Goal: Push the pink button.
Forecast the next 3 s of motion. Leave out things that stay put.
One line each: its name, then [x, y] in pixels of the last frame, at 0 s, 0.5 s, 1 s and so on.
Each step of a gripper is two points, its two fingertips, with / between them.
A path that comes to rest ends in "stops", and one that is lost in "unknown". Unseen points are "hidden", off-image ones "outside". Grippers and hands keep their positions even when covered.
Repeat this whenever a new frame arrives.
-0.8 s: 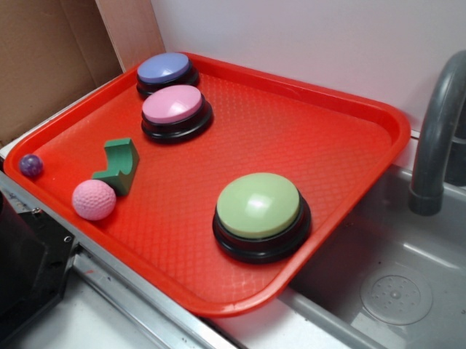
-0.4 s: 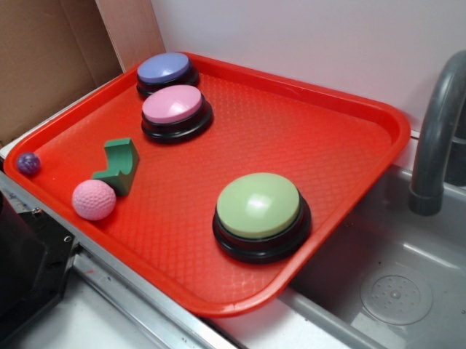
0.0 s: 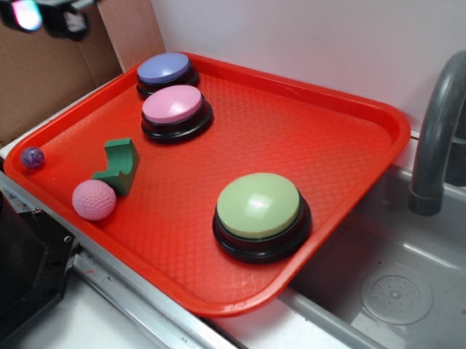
robot's right gripper: [42, 27]/[79, 34] [138, 45]/[173, 57] [157, 100]/[196, 111] [145, 99]/[183, 115] [140, 93]/[177, 109] [117, 75]/[153, 90] [113, 53]/[150, 68]

